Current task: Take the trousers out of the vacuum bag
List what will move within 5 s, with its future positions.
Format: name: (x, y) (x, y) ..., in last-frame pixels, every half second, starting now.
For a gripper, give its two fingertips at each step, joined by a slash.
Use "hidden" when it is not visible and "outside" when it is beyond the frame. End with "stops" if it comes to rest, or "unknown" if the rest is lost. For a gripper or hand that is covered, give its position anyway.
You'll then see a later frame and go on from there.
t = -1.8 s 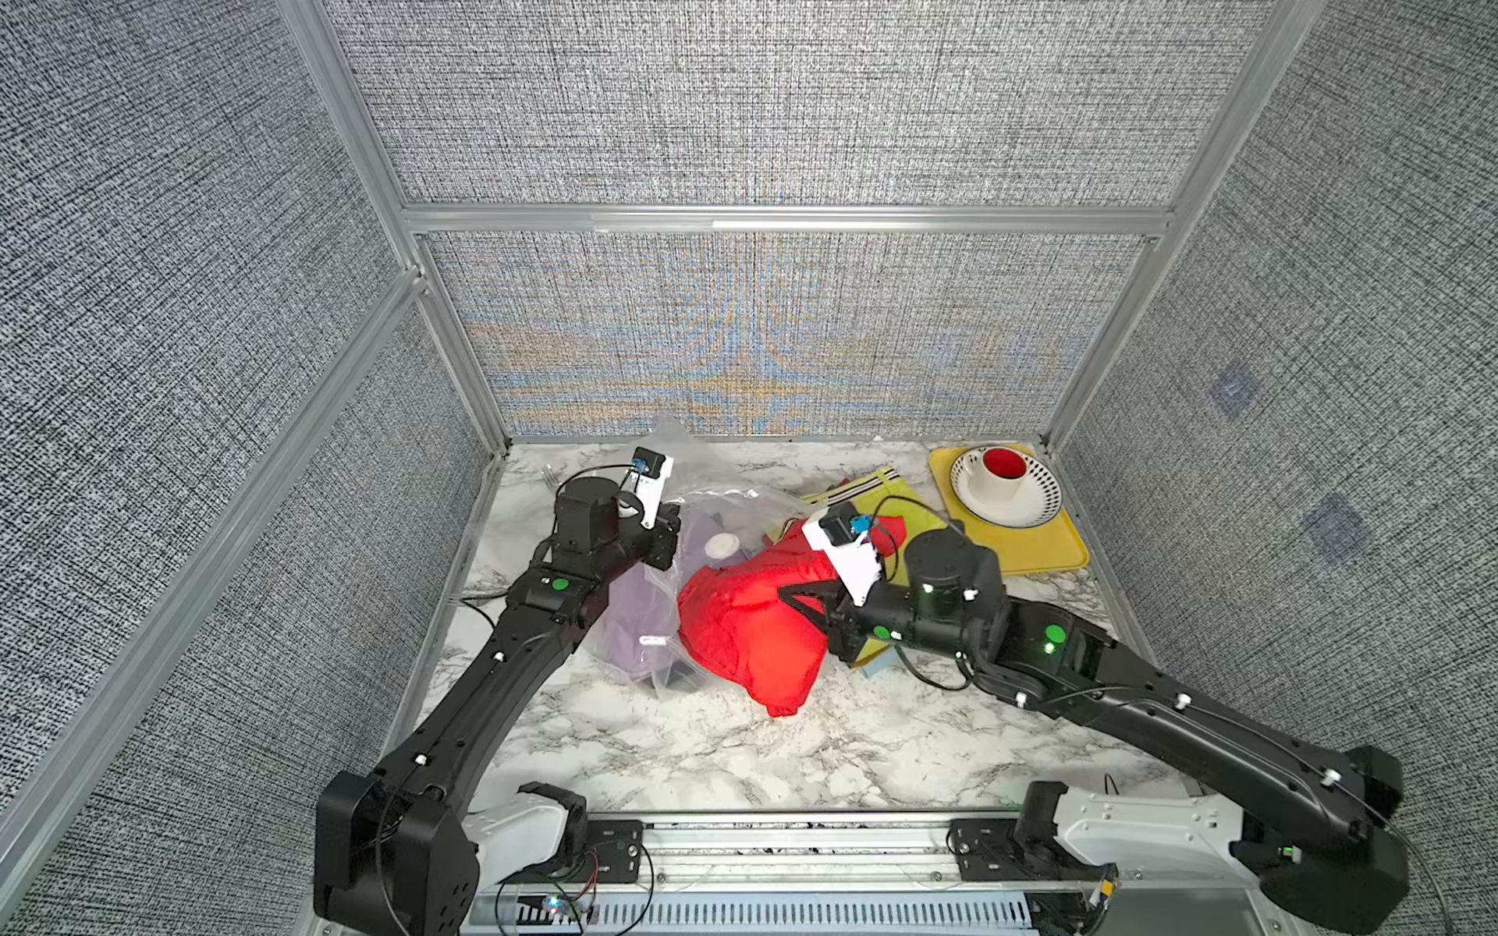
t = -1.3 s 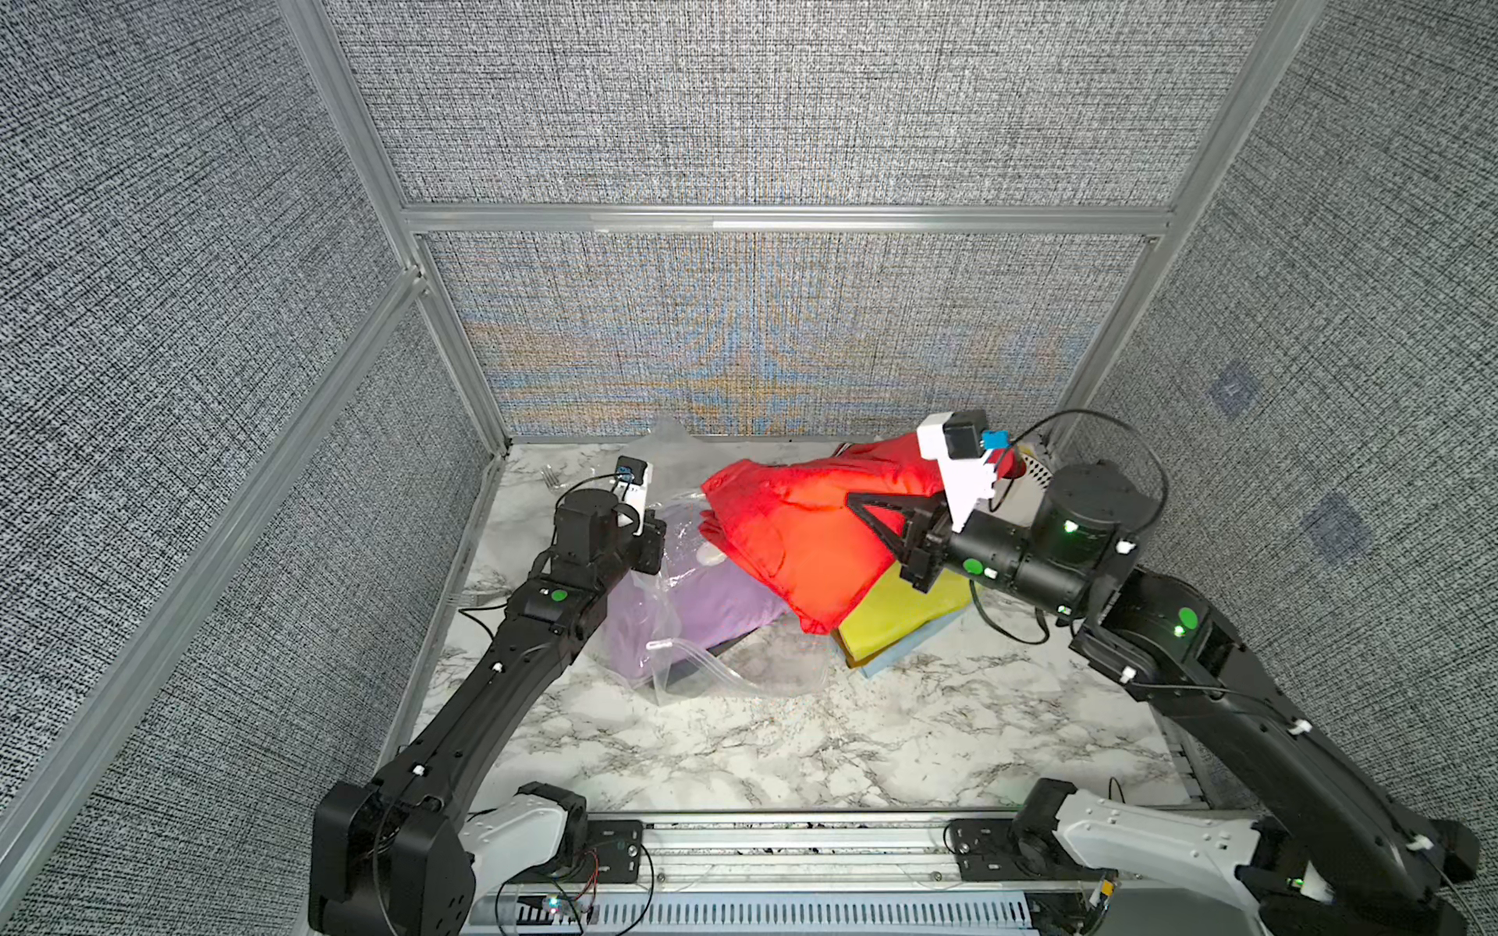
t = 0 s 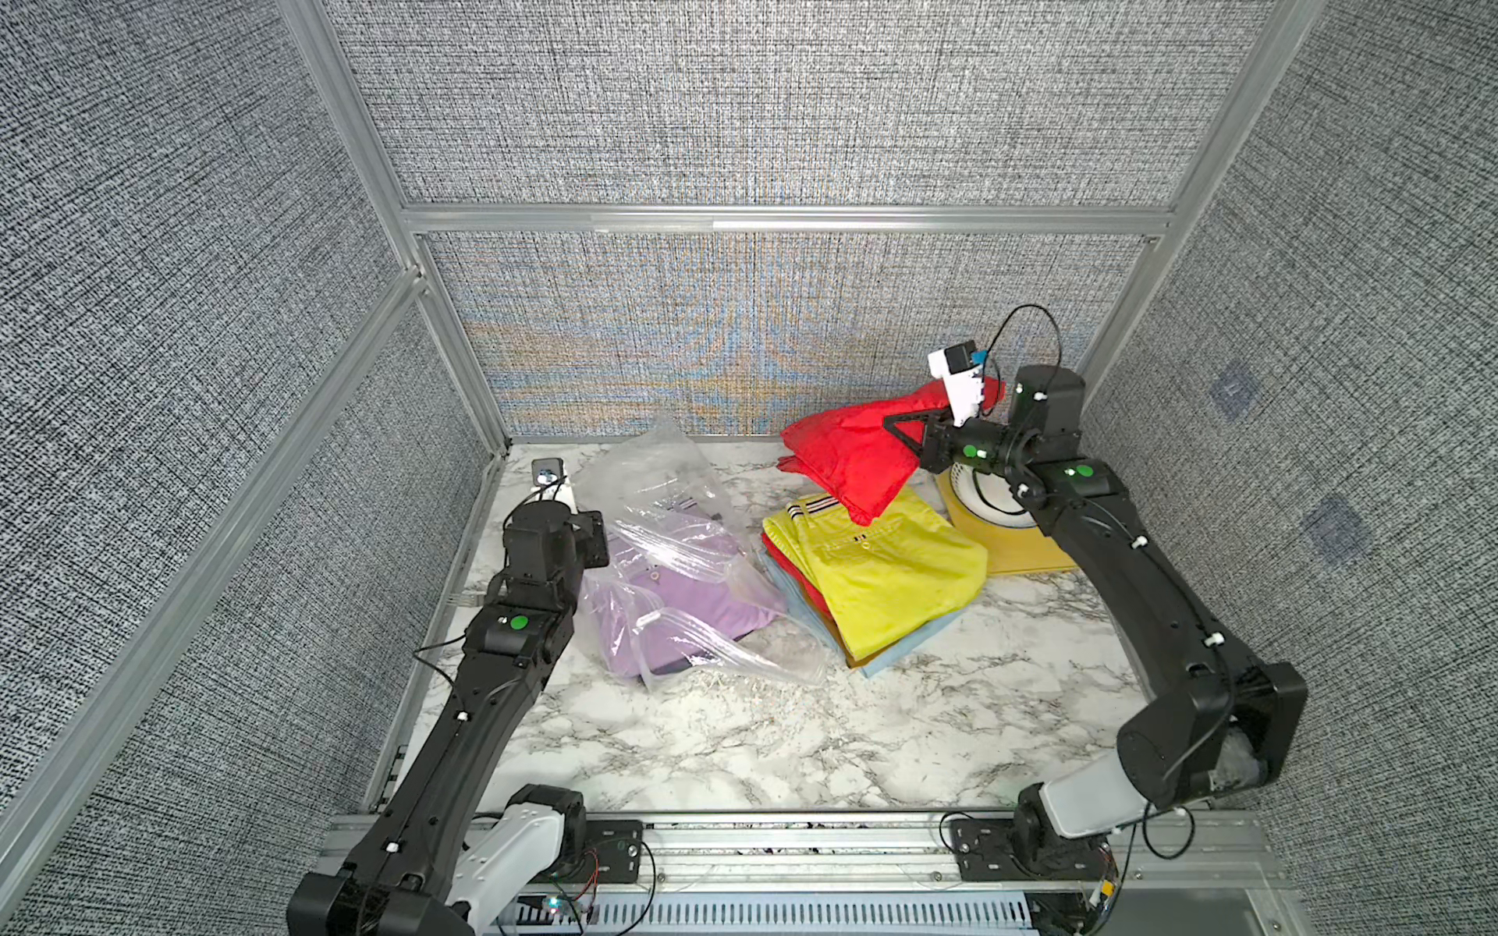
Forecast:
red trousers: (875, 447) (870, 470) (873, 496) (875, 518) (875, 529) (877, 537) (884, 540) stops
robot's left gripper: (573, 508)/(574, 508) (569, 509)/(570, 509) (569, 512)/(570, 512) (571, 512)/(572, 512) (574, 512)/(576, 512) (577, 509)/(578, 509) (581, 505)/(582, 505) (580, 505)/(581, 505) (586, 504)/(587, 504) (629, 494)/(630, 494) (652, 496)/(653, 497)
robot's right gripper: (886, 419)/(889, 417) (883, 448)/(885, 446) (889, 475)/(891, 473) (896, 516)/(899, 515) (893, 516)/(896, 517) (897, 555)/(915, 565) (941, 559)/(970, 574) (950, 580)/(965, 588) (969, 529)/(998, 540) (825, 559)/(851, 551) (719, 614)/(742, 597)

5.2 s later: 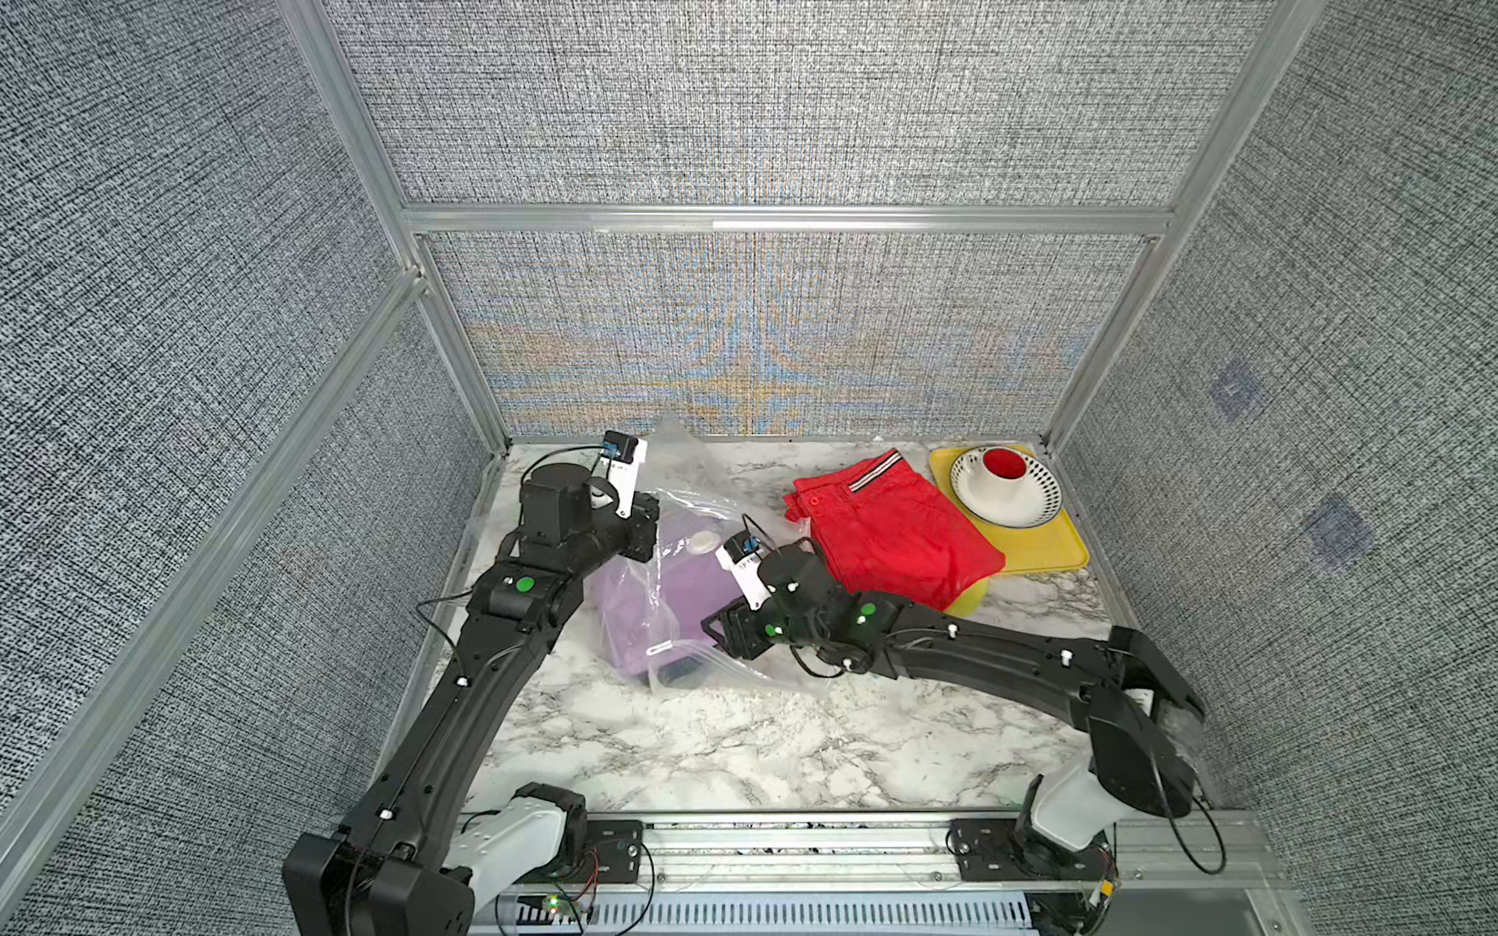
robot's left gripper: (657, 497)/(658, 498) (665, 503)/(666, 503) (666, 506)/(667, 506) (665, 506)/(666, 507) (681, 529)/(682, 530) (682, 535)/(682, 535) (683, 536)/(684, 537) (683, 538)/(684, 538) (683, 540)/(684, 540) (681, 531)/(682, 531) (680, 511)/(681, 511)
robot's right gripper: (704, 624)/(731, 608) (692, 637)/(722, 632) (685, 647)/(714, 648) (688, 648)/(716, 653) (707, 619)/(729, 626) (698, 587)/(718, 594) (699, 585)/(718, 592) (691, 571)/(710, 578) (691, 587)/(697, 589) (705, 579)/(707, 579) (705, 592)/(708, 591)

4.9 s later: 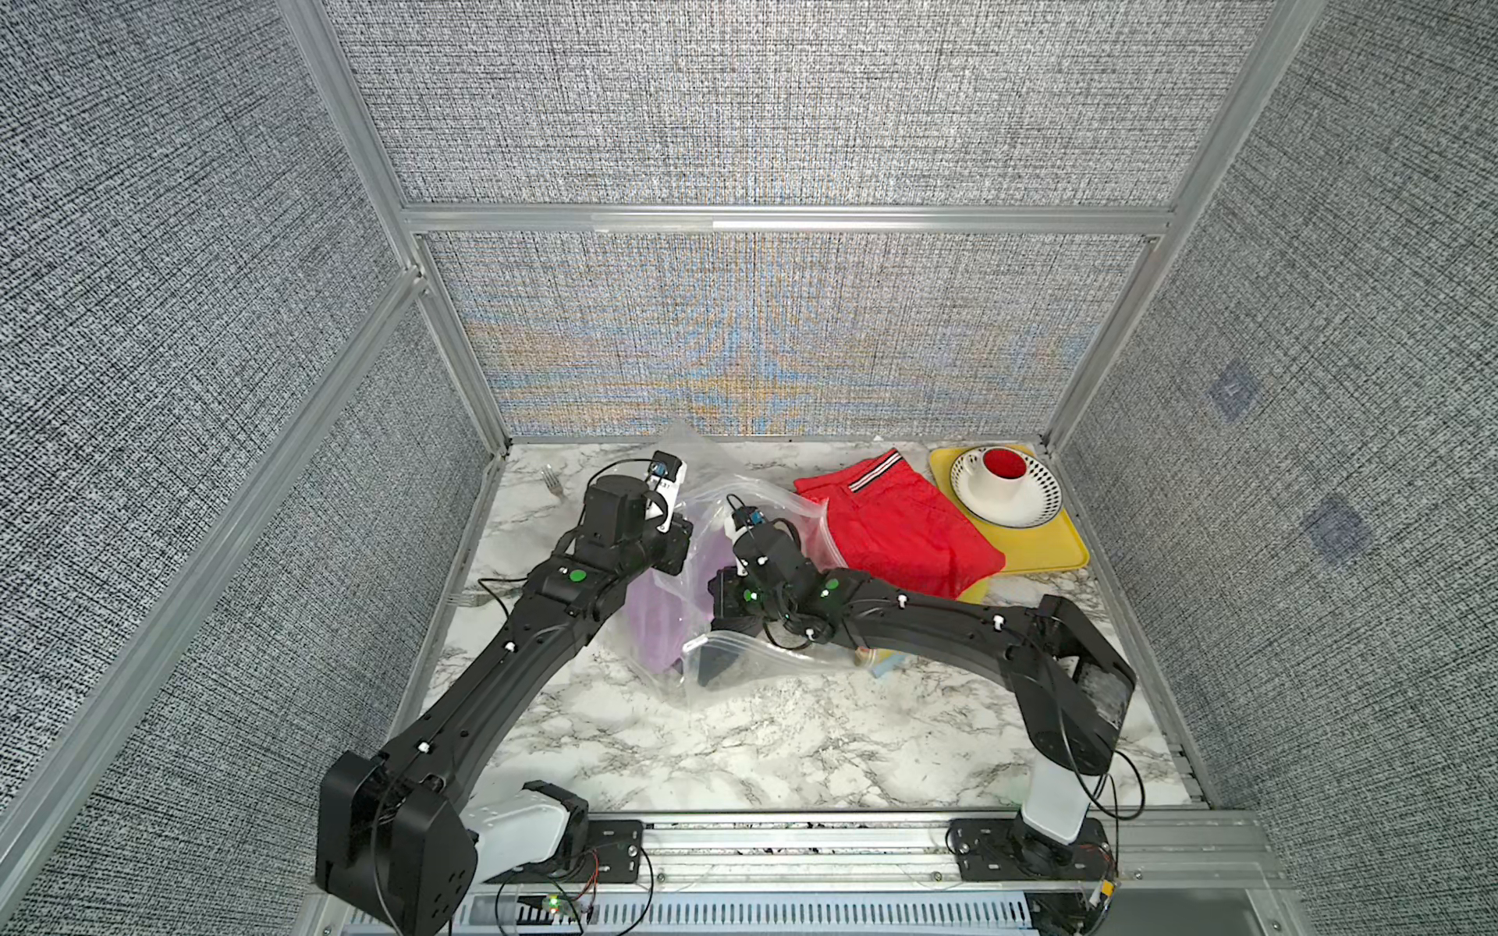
lilac trousers: (681, 592) (720, 592) (748, 595) (744, 600) (740, 605) (742, 607) (757, 602) (771, 598) (802, 543) (838, 471) (875, 398)
robot's left gripper: (679, 518)/(680, 518) (685, 520)/(686, 520) (693, 525)/(693, 526) (696, 517)/(697, 518) (702, 514)/(703, 514) (702, 516)/(703, 517) (701, 516)/(702, 516) (699, 517)/(700, 517) (688, 534)/(689, 535) (658, 552)/(659, 552) (649, 540)/(650, 541)
robot's right gripper: (709, 586)/(712, 585) (730, 571)/(733, 571) (780, 587)/(782, 586) (756, 615)/(790, 613) (738, 625)/(775, 625) (743, 610)/(764, 610) (742, 594)/(745, 593) (752, 566)/(755, 564) (868, 465)/(871, 464) (923, 368)/(925, 368) (894, 357)/(896, 357)

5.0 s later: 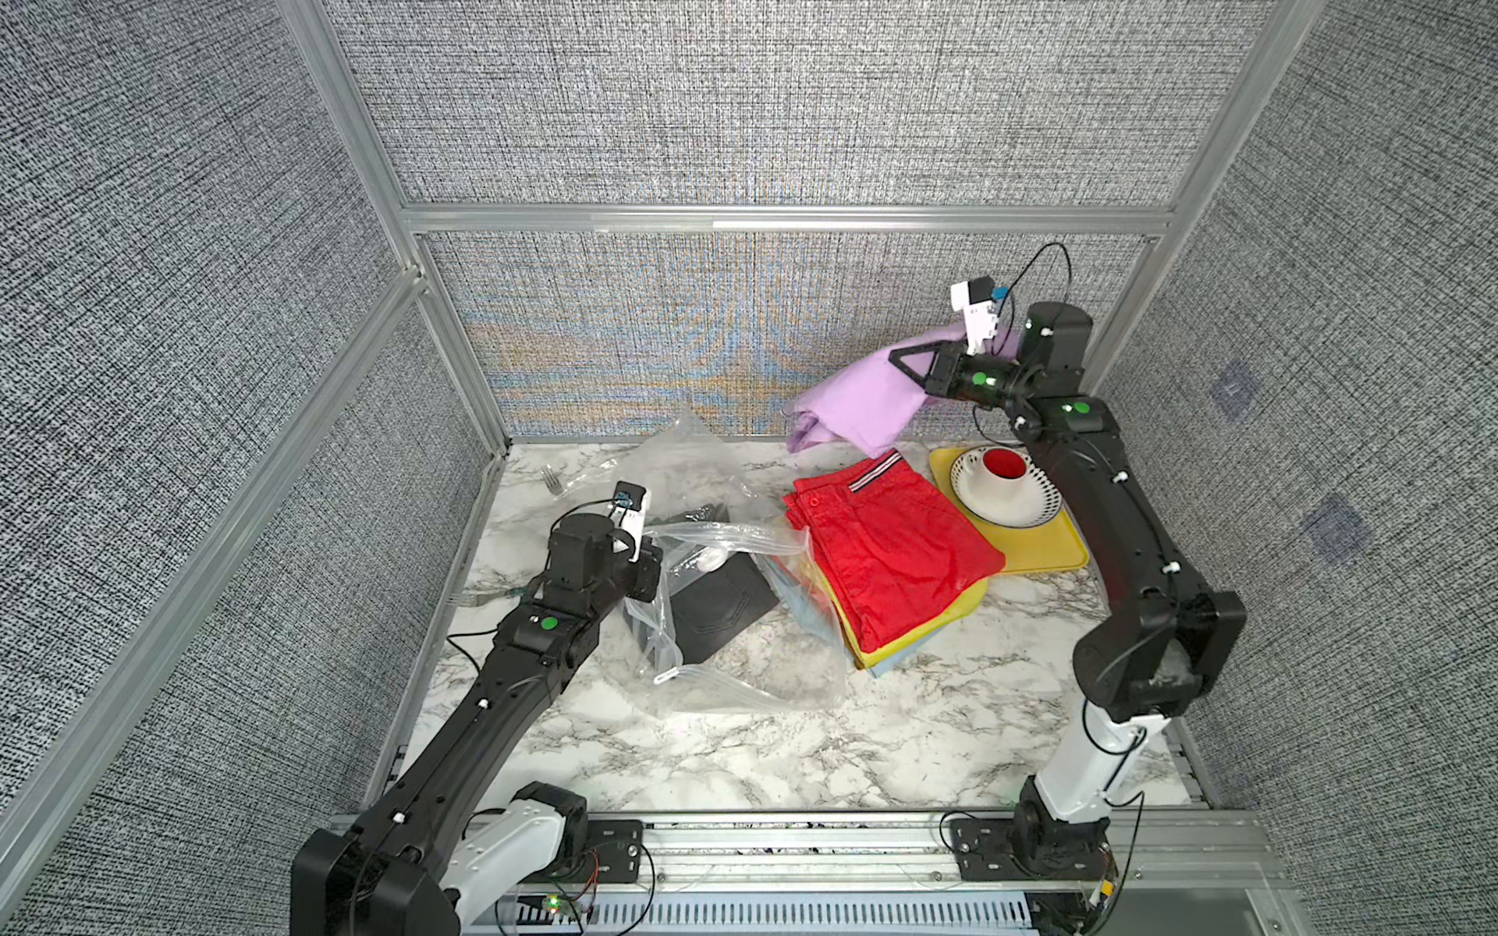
lilac trousers: (878, 393) (866, 419) (871, 449) (873, 470) (875, 490) (872, 505) (875, 512) stops
robot's right gripper: (893, 354)/(894, 354) (878, 376)/(879, 377) (888, 411)/(889, 412) (894, 430)/(895, 430) (895, 472)/(896, 473) (901, 494)/(910, 499) (903, 527)/(921, 534) (884, 565)/(910, 566) (863, 583)/(884, 581) (865, 557)/(870, 557) (861, 592)/(877, 592)

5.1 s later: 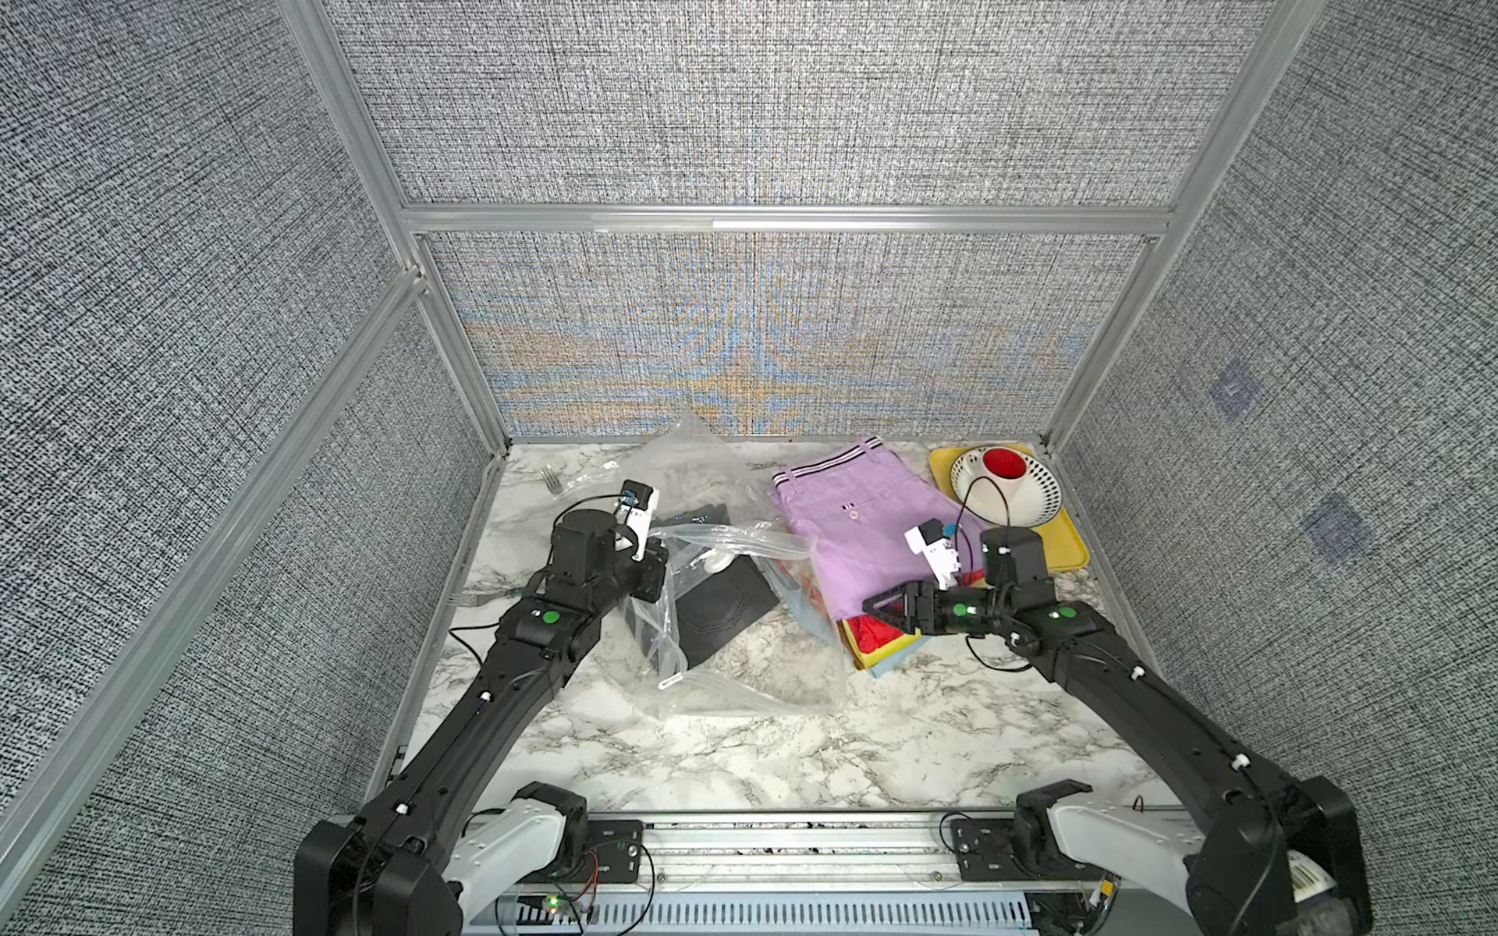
robot's left gripper: (658, 542)/(659, 542) (659, 542)/(661, 542) (660, 541)/(661, 542) (658, 540)/(659, 541) (659, 541)/(660, 542) (665, 536)/(666, 536) (683, 510)/(684, 510) (697, 507)/(698, 507) (716, 513)/(717, 513) stops
robot's right gripper: (864, 605)/(880, 606) (896, 600)/(920, 605) (886, 588)/(905, 598) (913, 571)/(914, 572) (922, 593)/(923, 594) (953, 561)/(976, 570) (820, 599)/(842, 584) (742, 623)/(772, 616) (723, 624)/(753, 629) (713, 626)/(739, 641) (714, 621)/(727, 631)

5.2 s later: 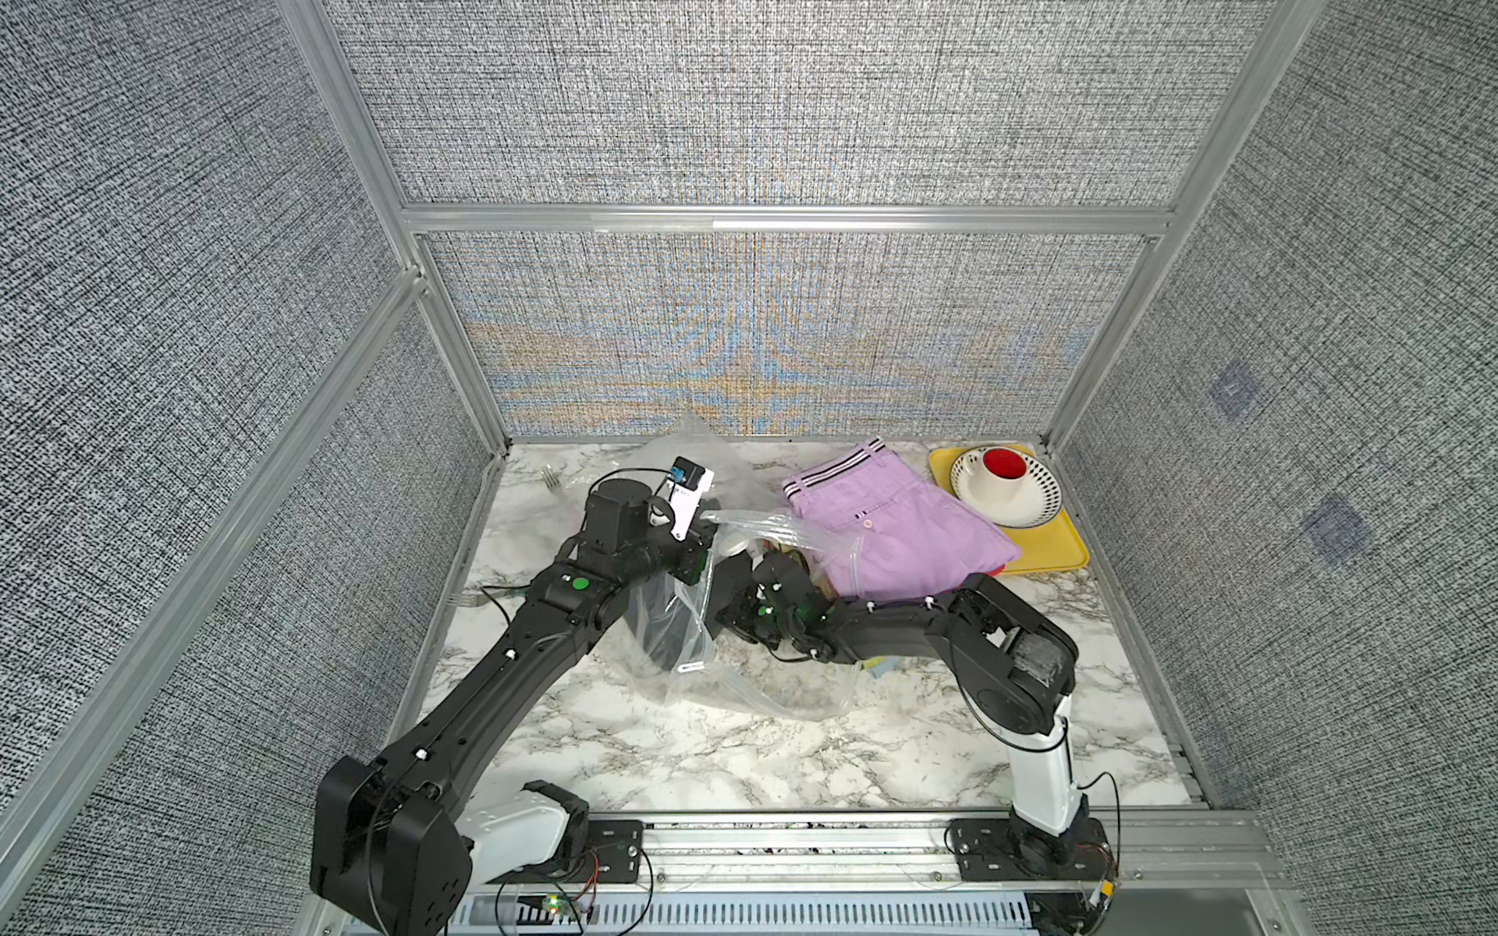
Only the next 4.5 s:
dark grey trousers: (695, 590) (704, 588) (719, 600) (722, 607) (730, 612) (737, 617) stops
robot's right gripper: (719, 615)/(720, 615) (727, 593)/(730, 593) (725, 629)/(727, 629) (744, 604)/(747, 603) (787, 619)/(789, 618) (785, 634)/(813, 634) (772, 655)/(815, 657) (760, 649)/(802, 653) (749, 633)/(788, 638) (743, 635)/(774, 639)

